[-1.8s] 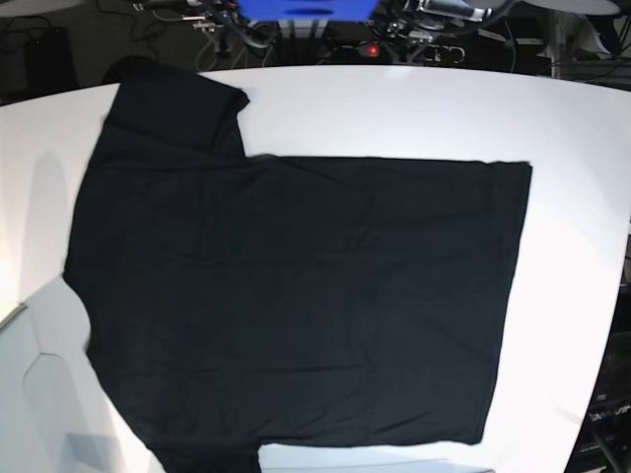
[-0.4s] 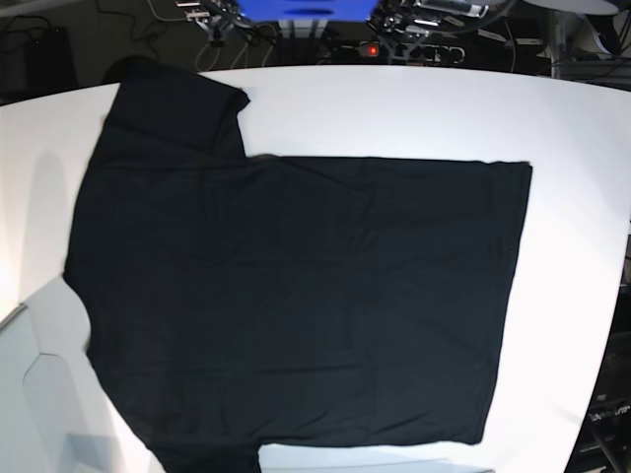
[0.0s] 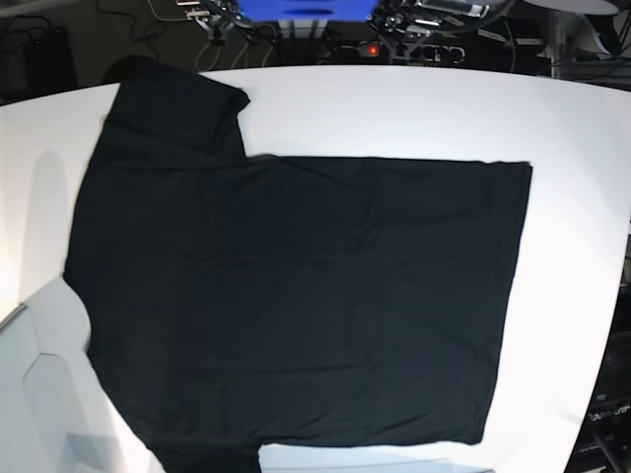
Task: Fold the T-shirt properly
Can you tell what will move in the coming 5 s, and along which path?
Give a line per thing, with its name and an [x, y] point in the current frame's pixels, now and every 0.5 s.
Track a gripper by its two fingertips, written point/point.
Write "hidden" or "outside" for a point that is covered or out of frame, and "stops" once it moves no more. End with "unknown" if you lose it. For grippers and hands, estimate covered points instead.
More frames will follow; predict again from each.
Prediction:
robot's left gripper: [392, 22]/[391, 22] [392, 14]/[392, 14] [429, 1]/[429, 1] [492, 58]/[492, 58] [548, 115]/[514, 119] [558, 159]/[531, 173] [534, 167]/[506, 180] [526, 168]/[515, 173] [524, 164]/[523, 165] [524, 163]/[524, 163] [525, 158]/[524, 158]
robot's right gripper: [230, 5]/[228, 5] [227, 7]/[226, 7] outside [177, 40]/[176, 40] [172, 98]/[155, 101] [154, 114]/[131, 116] [147, 108]/[124, 110] [127, 114]/[104, 115] [108, 133]/[81, 134] [118, 121]/[92, 122] [125, 126]/[122, 127]

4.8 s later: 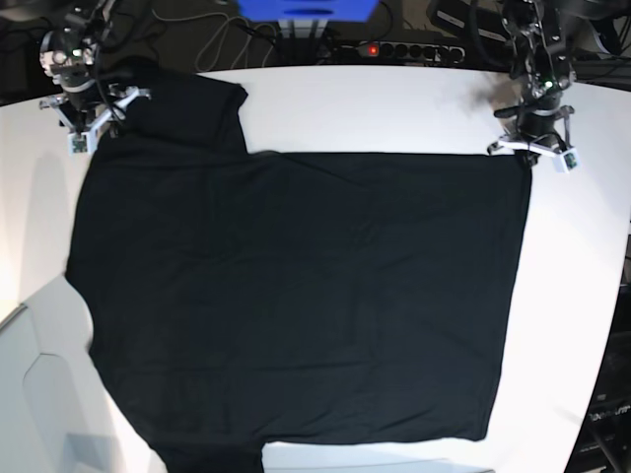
black T-shirt: [281, 281] [283, 278] [284, 274] [288, 284] [292, 302] [296, 321] [298, 328] stops
robot's left gripper: [524, 160]/[524, 161] [525, 160]/[524, 160] [547, 161]/[546, 162] [555, 169]/[554, 169] [558, 238]/[558, 238] [555, 276]/[554, 277] [533, 294]/[533, 295] [539, 294]/[532, 300] [551, 259]/[527, 278] [537, 242]/[517, 259] [529, 245]/[528, 246]
robot's right gripper: [125, 127]/[104, 129] [117, 120]/[115, 121] [67, 138]/[65, 138] [82, 171]/[80, 171] [93, 266]/[91, 266] [97, 327]/[96, 327] [110, 340]/[108, 340] [123, 342]/[122, 342] [120, 347]/[95, 352] [126, 307]/[101, 313] [82, 254]/[60, 253]

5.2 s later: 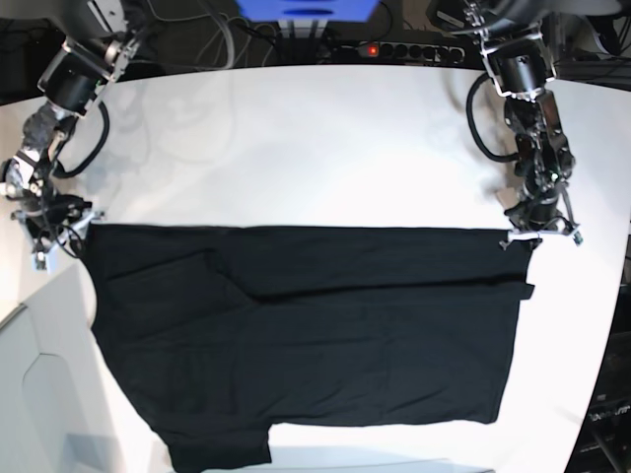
black T-shirt: [298, 329] [295, 328] [293, 327] [291, 329] [290, 324] [289, 280] [282, 296] [273, 288] [277, 256] [282, 223] [284, 208]
robot's left gripper: [529, 245]/[528, 246] [530, 241]/[528, 242] [541, 246]/[539, 247] [548, 308]/[546, 309] [555, 254]/[553, 255] [546, 185]/[545, 186] [553, 225]/[551, 227] [551, 219]/[550, 220] [526, 150]/[525, 151] [540, 126]/[538, 127] [551, 119]/[550, 120]
robot's right gripper: [88, 243]/[66, 242] [90, 237]/[86, 237] [61, 252]/[57, 252] [59, 341]/[54, 342] [57, 288]/[53, 289] [54, 199]/[50, 201] [39, 261]/[34, 262] [25, 239]/[20, 240] [43, 171]/[38, 172] [55, 137]/[51, 138] [58, 118]/[54, 120]

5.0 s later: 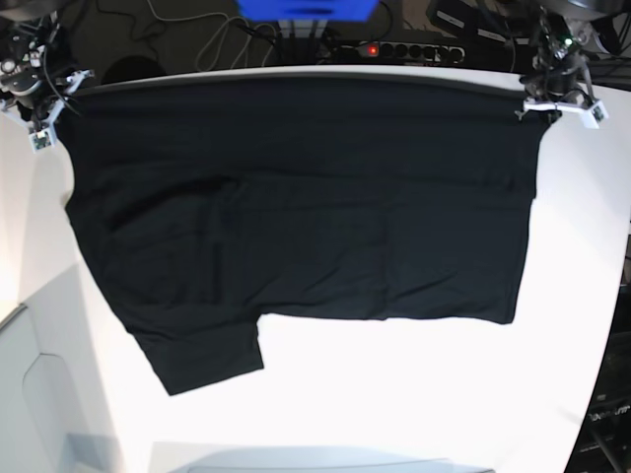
black T-shirt: [284, 208] [283, 205] [283, 205] [283, 205] [283, 205] [284, 205] [285, 203] [291, 191] [297, 180] [295, 169] [293, 161]
robot's left gripper: [551, 119]/[550, 120] [580, 115]/[561, 131] [607, 190]/[590, 211] [572, 273]/[555, 292] [531, 299]/[510, 313] [516, 307]/[500, 314] [500, 316]/[499, 317] [529, 309]/[528, 309] [552, 262]/[551, 263] [551, 209]/[550, 210] [541, 189]/[540, 190]
robot's right gripper: [58, 118]/[54, 120] [59, 128]/[32, 137] [91, 287]/[63, 294] [135, 331]/[111, 329] [136, 320]/[113, 317] [133, 318]/[131, 318] [137, 326]/[135, 326] [117, 330]/[114, 330] [92, 278]/[90, 278] [90, 239]/[87, 240] [96, 206]/[93, 207]

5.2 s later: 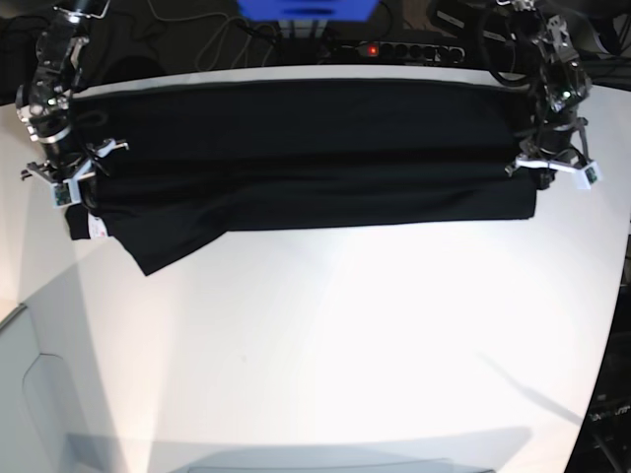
black T-shirt: [293, 160] [295, 151] [294, 147] stops
robot's left gripper: [542, 184]/[541, 185] [562, 179]/[561, 180] [559, 166]/[558, 167] [552, 155]/[550, 156] stops
robot's right gripper: [95, 205]/[92, 206] [93, 198]/[90, 199] [100, 177]/[96, 178] [96, 226]/[68, 234] [146, 242]/[122, 252] [140, 242]/[139, 242] [131, 243]/[129, 244] [144, 230]/[120, 239] [145, 231]/[144, 232] [124, 245]/[123, 245] [143, 229]/[114, 239]

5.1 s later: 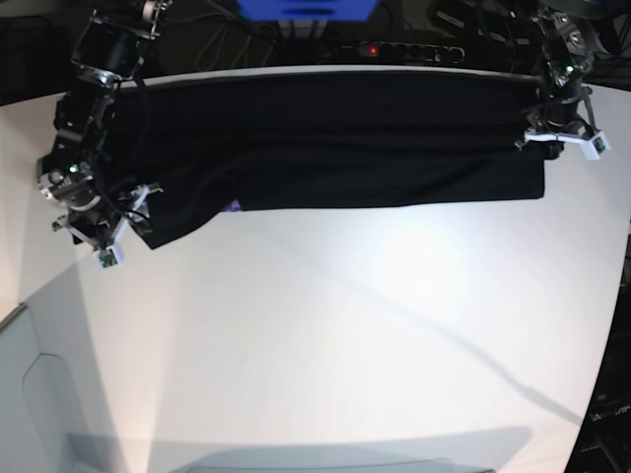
black T-shirt: [294, 144] [294, 144] [294, 145] [297, 143] [297, 143] [297, 142] [297, 142] [297, 142] [298, 141] [303, 146] [309, 159]
robot's left gripper: [552, 155]/[551, 155] [551, 154]/[550, 155] [551, 154]/[550, 155] [551, 154]/[550, 155] [551, 154]/[550, 155] [555, 142]/[549, 146] [576, 142]/[543, 162] [576, 121]/[545, 143] [551, 125]/[525, 142] [543, 142]/[540, 144] [533, 196]/[530, 198]
robot's right gripper: [144, 228]/[115, 238] [144, 223]/[137, 225] [125, 250]/[124, 251] [126, 182]/[124, 183] [99, 171]/[97, 172] [107, 168]/[96, 171] [70, 178]/[53, 179] [134, 159]/[117, 162] [130, 159]/[114, 162] [134, 157]/[118, 161] [137, 160]/[121, 163]

